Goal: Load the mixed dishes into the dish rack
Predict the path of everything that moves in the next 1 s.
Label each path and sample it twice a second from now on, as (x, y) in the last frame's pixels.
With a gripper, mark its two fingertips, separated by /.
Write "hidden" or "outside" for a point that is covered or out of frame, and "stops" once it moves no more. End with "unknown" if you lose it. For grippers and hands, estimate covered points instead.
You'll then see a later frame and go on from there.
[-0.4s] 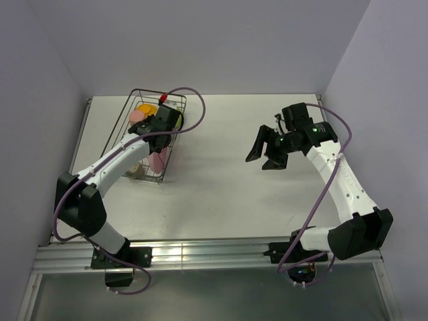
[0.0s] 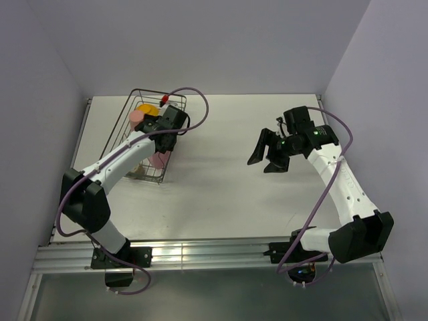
robot's left gripper: (143, 139)/(161, 143) (131, 136)/(157, 136) (165, 143)/(186, 139)

